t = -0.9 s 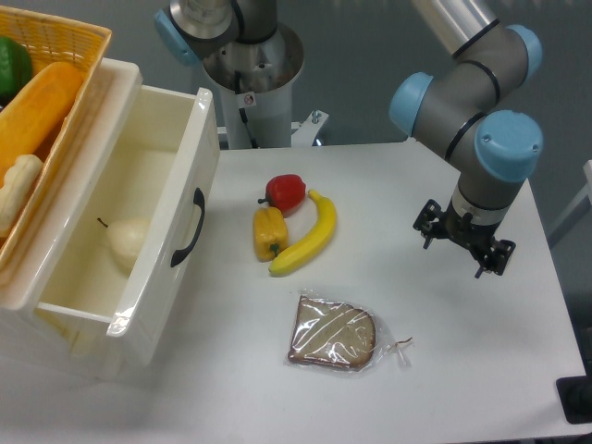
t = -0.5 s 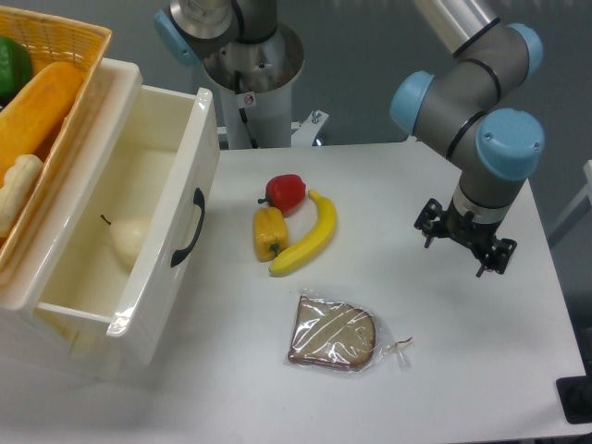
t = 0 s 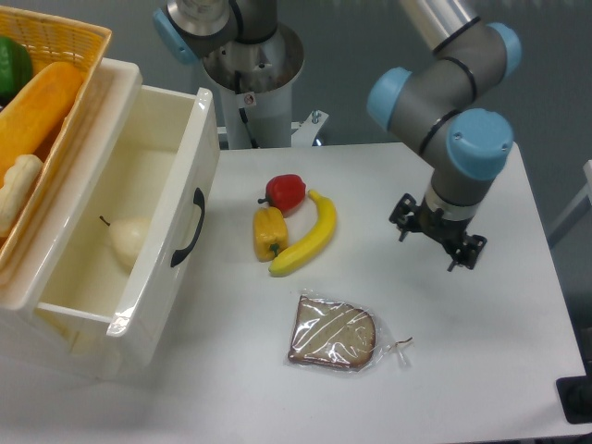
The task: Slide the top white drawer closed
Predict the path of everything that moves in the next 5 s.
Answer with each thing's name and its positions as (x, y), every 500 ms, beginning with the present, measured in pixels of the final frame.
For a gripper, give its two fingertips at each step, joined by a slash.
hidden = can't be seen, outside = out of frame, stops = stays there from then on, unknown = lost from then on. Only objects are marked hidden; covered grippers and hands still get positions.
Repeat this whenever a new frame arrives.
top white drawer with black handle: (130, 217) (130, 217) (130, 217) (130, 217) (130, 217) (130, 217) (109, 214) (80, 209) (66, 206) stops
pale pear: (131, 241) (131, 241) (131, 241) (131, 241) (131, 241) (131, 241) (114, 237) hidden hidden hidden hidden
gripper: (452, 265)/(407, 237) (405, 270)/(357, 247) (339, 277)/(336, 277) (302, 283)/(302, 283) (240, 245)/(240, 245) (210, 231)/(210, 231) (185, 227)/(185, 227) (156, 222)/(156, 222) (144, 220)/(144, 220) (144, 221)/(142, 220) (260, 254)/(209, 233)

